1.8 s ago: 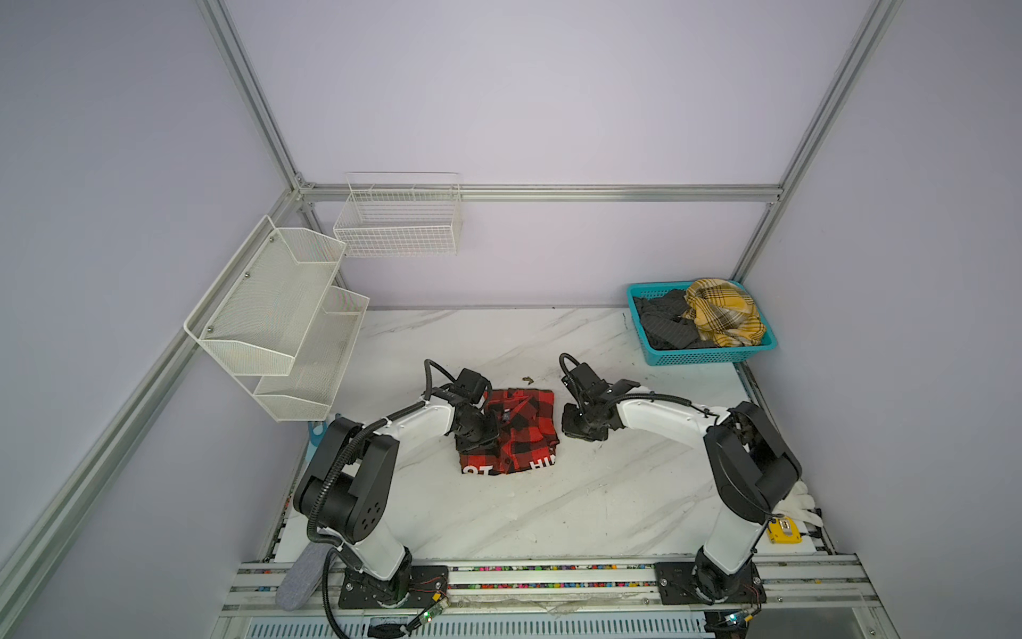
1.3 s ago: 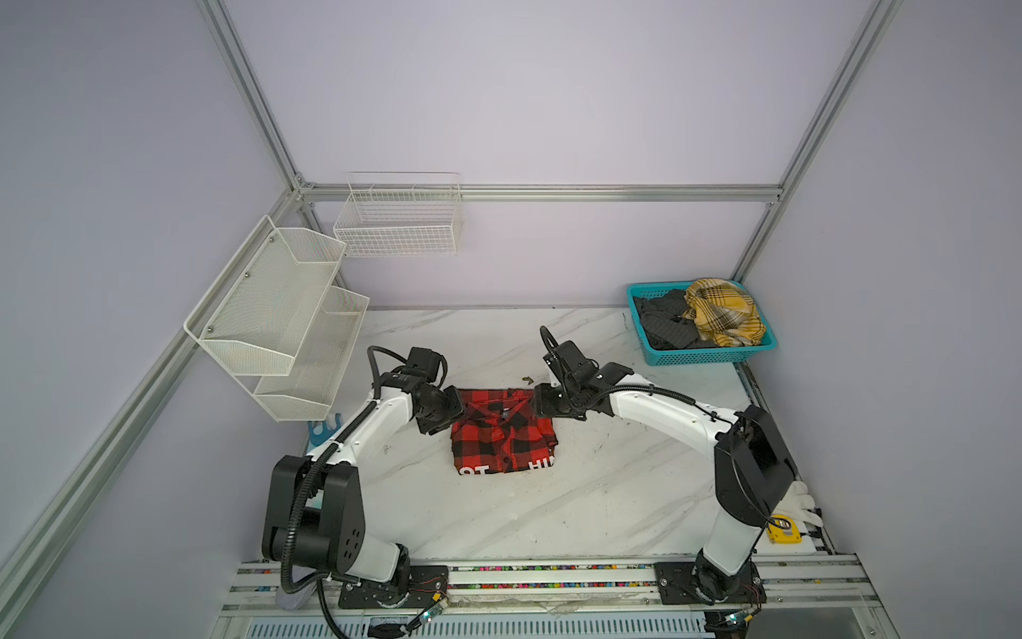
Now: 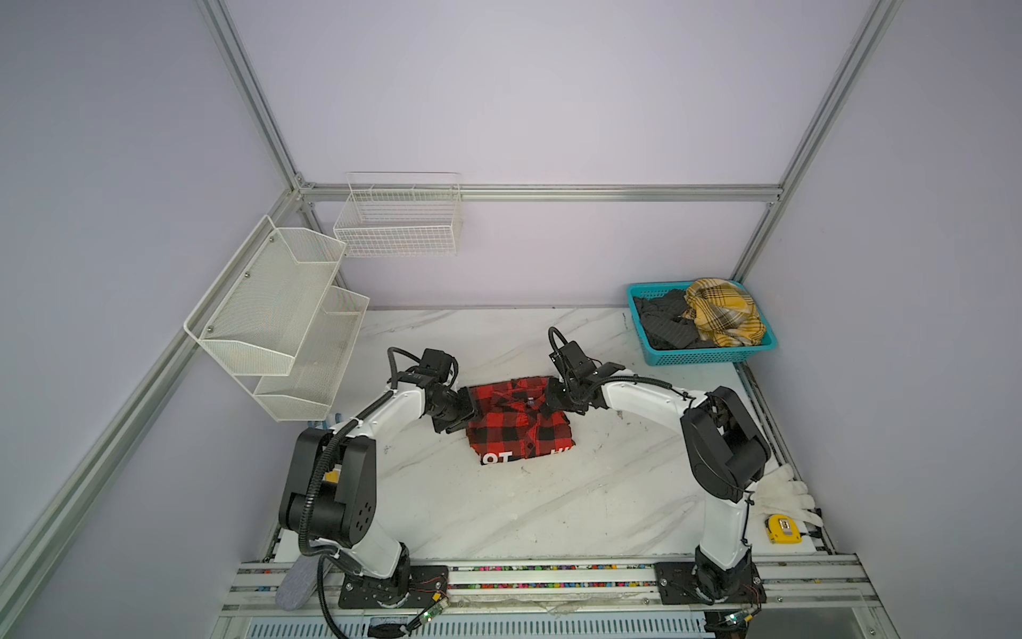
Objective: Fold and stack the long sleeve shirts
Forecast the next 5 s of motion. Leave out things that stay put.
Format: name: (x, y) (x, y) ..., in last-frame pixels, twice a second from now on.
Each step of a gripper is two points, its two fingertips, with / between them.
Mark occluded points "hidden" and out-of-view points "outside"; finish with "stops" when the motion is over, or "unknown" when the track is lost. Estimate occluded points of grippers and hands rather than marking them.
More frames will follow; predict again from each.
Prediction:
robot's left gripper: (470, 424)/(483, 416) (476, 425)/(492, 416) (481, 417)/(496, 407) (485, 421)/(485, 420) (477, 410)/(479, 410) (485, 366)/(490, 363) (507, 392)/(508, 392) (501, 402)/(505, 400) (489, 408)/(490, 407) (480, 420)/(481, 419) (469, 409)/(482, 401)
robot's right gripper: (548, 400)/(554, 401) (537, 383)/(539, 384) (535, 385)/(536, 385) (531, 381)/(532, 381) (523, 385)/(540, 388) (528, 361)/(535, 362) (526, 393)/(531, 394) (525, 393)/(531, 394) (534, 392)/(544, 392) (541, 414)/(547, 414) (510, 412)/(516, 411)

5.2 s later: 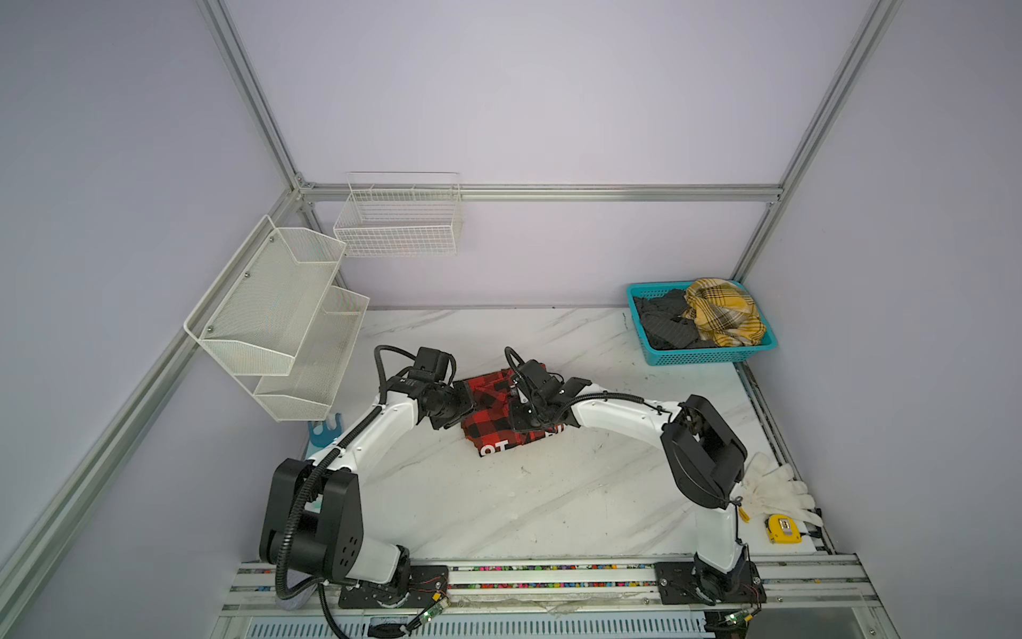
red and black plaid shirt: (509, 409) (508, 409) (508, 408) (508, 407) (507, 406) (501, 402) (468, 380) (442, 356) (425, 347) stops
robot's left gripper: (467, 415)/(480, 407) (473, 442)/(479, 438) (446, 428)/(467, 415) (458, 422)/(475, 408) (470, 425)/(477, 418) (466, 413)/(466, 413) (411, 373)/(411, 372) (398, 349)/(398, 349) (373, 348)/(391, 345) (405, 320)/(432, 316) (459, 358)/(474, 355)
robot's right gripper: (512, 421)/(517, 421) (510, 409)/(517, 409) (555, 382)/(563, 384) (556, 404)/(564, 405) (556, 404)/(564, 405) (557, 405)/(565, 407) (559, 409)/(567, 410) (562, 410)/(570, 411) (562, 404)/(570, 405) stops

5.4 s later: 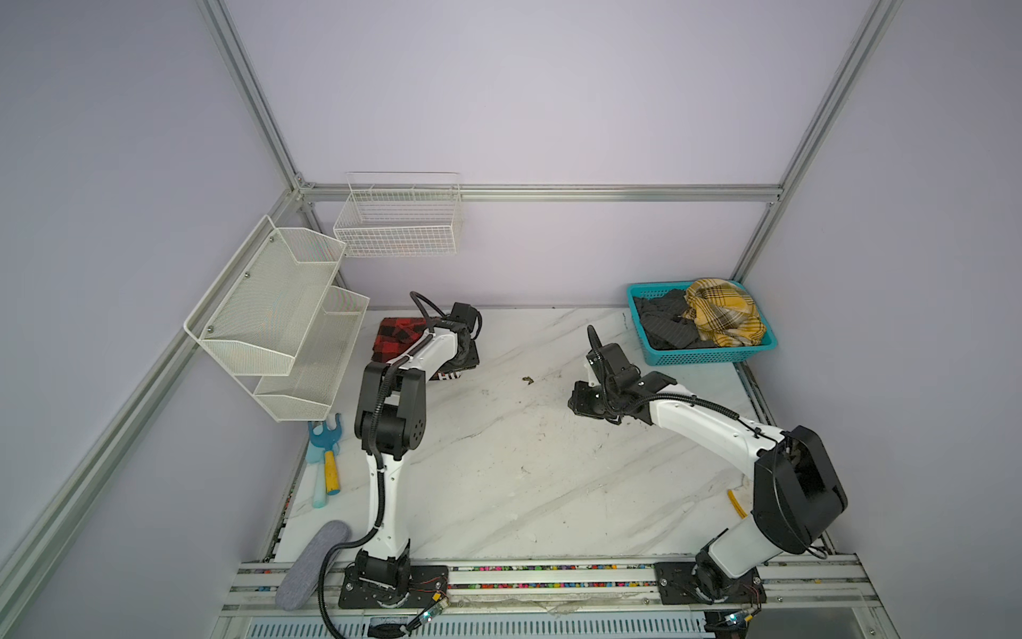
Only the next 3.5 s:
robot's left gripper: (452, 366)/(466, 363) (455, 361)/(476, 354) (440, 321)/(474, 313) (368, 421)/(410, 410) (370, 398)/(410, 388) (382, 405)/(421, 398) stops
robot's right gripper: (568, 404)/(576, 405) (570, 401)/(578, 403) (621, 325)/(646, 333) (661, 379)/(695, 391) (670, 375)/(702, 386) (651, 368)/(688, 374) stops

